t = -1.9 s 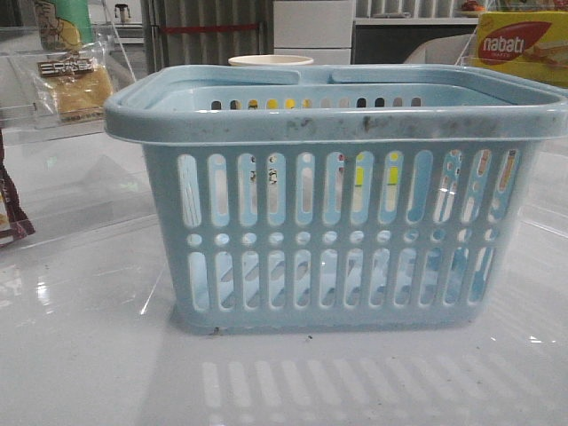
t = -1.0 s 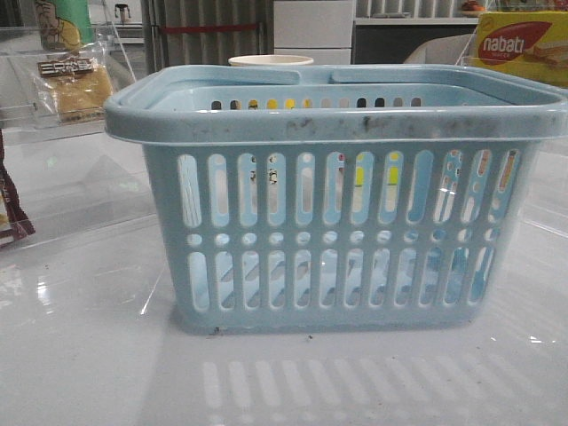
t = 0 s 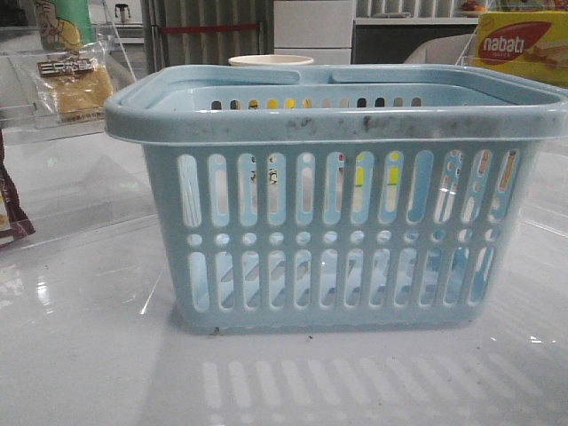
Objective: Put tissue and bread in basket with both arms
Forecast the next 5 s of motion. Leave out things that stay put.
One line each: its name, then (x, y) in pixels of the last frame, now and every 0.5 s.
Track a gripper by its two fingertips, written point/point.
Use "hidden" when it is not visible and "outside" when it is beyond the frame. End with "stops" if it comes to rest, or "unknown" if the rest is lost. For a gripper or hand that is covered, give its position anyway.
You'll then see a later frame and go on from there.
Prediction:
black tissue pack: hidden hidden hidden hidden hidden hidden hidden hidden hidden (366, 25) (413, 210)
right gripper: outside outside outside outside outside outside outside outside outside (348, 35)/(401, 27) (341, 53)/(409, 53)

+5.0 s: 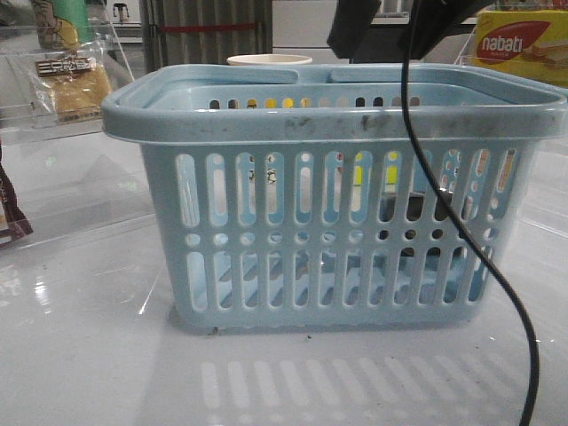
black tissue pack: (417, 227) (410, 265) stops
bread in clear wrapper: (73, 85) (73, 85) (73, 85) (73, 85) (73, 85) (73, 85) (73, 85) (73, 85) (74, 84) (70, 73) (63, 54)
left gripper: outside outside outside outside outside outside outside (33, 45)/(1, 56) (62, 67)/(7, 78) (64, 64)/(11, 73) (46, 44)/(16, 48)

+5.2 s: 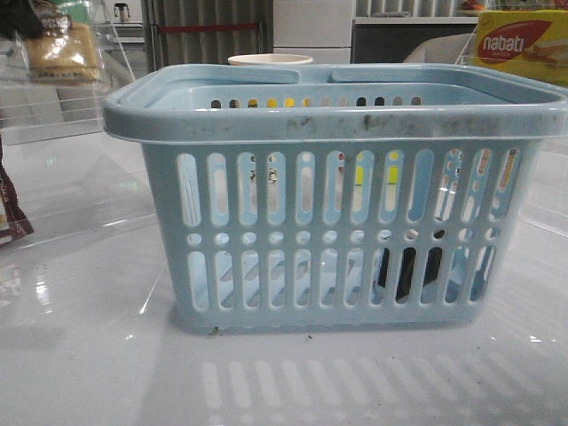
bread in clear wrapper: (60, 46) (137, 104) (214, 162) (279, 207) (288, 202) stops
left gripper: (39, 35)/(18, 37) (129, 51)/(99, 50) (219, 67)/(180, 62) (290, 66)/(239, 58) (283, 25)/(220, 14) outside outside outside outside outside outside

